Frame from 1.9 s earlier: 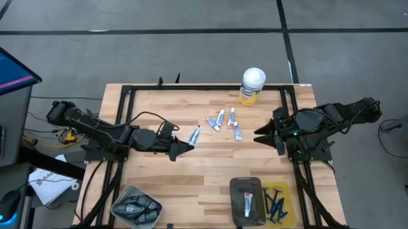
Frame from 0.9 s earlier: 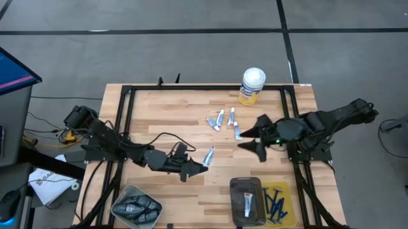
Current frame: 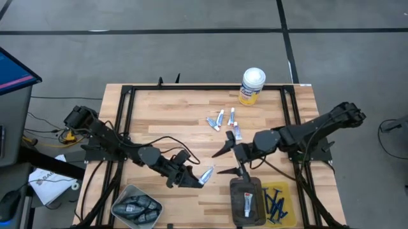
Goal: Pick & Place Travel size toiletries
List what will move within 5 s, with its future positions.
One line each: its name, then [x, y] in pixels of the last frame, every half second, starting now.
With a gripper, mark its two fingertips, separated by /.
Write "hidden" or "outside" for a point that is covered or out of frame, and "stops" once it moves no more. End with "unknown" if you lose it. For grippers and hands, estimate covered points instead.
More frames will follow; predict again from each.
small toothpaste tube: [207, 176] [207, 176] [207, 176] [222, 175] [241, 174] [248, 196] [247, 199] [247, 192] stops
robot's left gripper: [203, 187]/[202, 188] [203, 187]/[202, 188] [204, 185]/[203, 185] [206, 179]/[205, 180] [208, 177]/[205, 180] [212, 161]/[209, 163] [215, 143]/[213, 149] [201, 126]/[207, 130] [199, 110]/[204, 116] [209, 116]/[212, 124] [215, 126]/[216, 135]
robot's right gripper: [217, 173]/[213, 158] [217, 173]/[213, 164] [215, 168]/[214, 165] [215, 160]/[215, 160] [245, 159]/[245, 159] [252, 193]/[252, 193] [252, 200]/[251, 196] [249, 193]/[249, 184] [246, 186]/[246, 179] stops

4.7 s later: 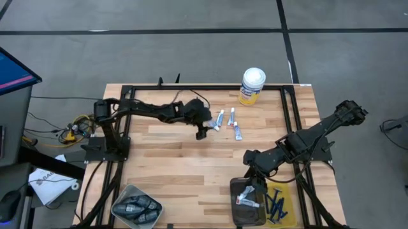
small toothpaste tube: [213, 124] hidden hidden hidden hidden [206, 125] [206, 125] hidden hidden hidden [214, 147]
robot's left gripper: [212, 118]/[213, 128] [219, 125]/[219, 135] [218, 128]/[217, 137] [213, 132]/[211, 140] [212, 122]/[214, 133] [196, 128]/[204, 133] [199, 128]/[208, 132] [198, 131]/[206, 134] [199, 133]/[202, 135] [203, 136]/[204, 137] [208, 153]/[209, 155]
robot's right gripper: [244, 185]/[245, 178] [244, 185]/[244, 178] [243, 183]/[243, 176] [242, 182]/[243, 176] [243, 182]/[243, 176] [243, 182]/[244, 175] [244, 182]/[244, 175] [245, 183]/[245, 176] [245, 183]/[245, 176] [243, 180]/[243, 174] [254, 175]/[252, 168]

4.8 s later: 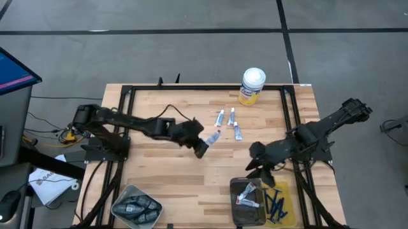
small toothpaste tube: [213, 138] [216, 161] [217, 170] [217, 171] [218, 173] [222, 173] [248, 191] [249, 201] stops
robot's left gripper: [206, 142]/[208, 143] [211, 171]/[211, 173] [210, 175]/[211, 177] [210, 176]/[210, 178] [210, 176]/[210, 178] [211, 171]/[212, 178] [207, 168]/[208, 178] [198, 149]/[195, 160] [180, 132]/[178, 143] [175, 131]/[174, 142] [175, 132]/[174, 142]
robot's right gripper: [247, 178]/[246, 171] [249, 164]/[248, 155] [231, 174]/[228, 162] [224, 172]/[221, 163] [224, 169]/[223, 168] [226, 170]/[226, 170] [258, 186]/[258, 186] [254, 197]/[254, 193] [244, 150]/[247, 144] [238, 132]/[246, 126] [232, 127]/[241, 122]

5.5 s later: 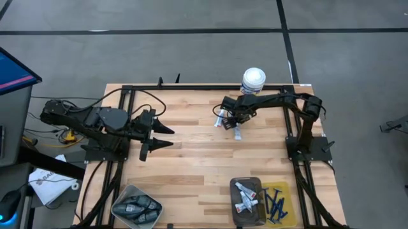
small toothpaste tube: [237, 131] [247, 133] [258, 135] [257, 135] hidden [251, 130] [244, 144] [244, 167] [245, 181] [238, 192] [236, 200]
robot's right gripper: [233, 125]/[239, 122] [235, 127]/[236, 126] [253, 126]/[256, 125] [262, 142]/[269, 136] [263, 145]/[266, 140] [259, 138]/[260, 136] [249, 149]/[250, 148] [251, 191]/[253, 190] [251, 196]/[253, 195] [251, 208]/[254, 205] [247, 194]/[254, 187]

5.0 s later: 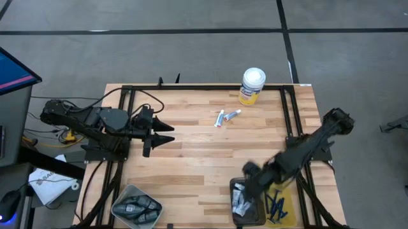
robot's right gripper: [247, 194]/[254, 187] [244, 129]/[249, 124] [230, 113]/[239, 113] [233, 112]/[240, 116] [232, 109]/[239, 114] [232, 110]/[237, 115] [224, 116]/[229, 121] [227, 120]/[228, 121] [228, 122]/[228, 122] [226, 121]/[226, 121] [237, 155]/[237, 155]

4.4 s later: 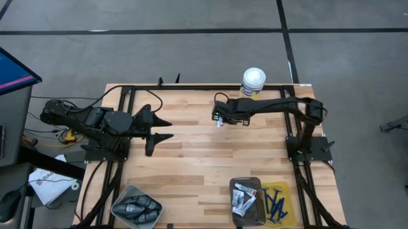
small toothpaste tube: hidden hidden hidden [246, 201] hidden [249, 209] stops
robot's right gripper: [227, 121]/[227, 121] [234, 145]/[234, 145] [253, 196]/[253, 196] [258, 218]/[258, 218] [251, 207]/[257, 200] [227, 140]/[234, 135] [214, 119]/[225, 115] [213, 127]/[223, 123] [217, 128]/[222, 126] [220, 129]/[222, 128] [219, 132]/[221, 131]

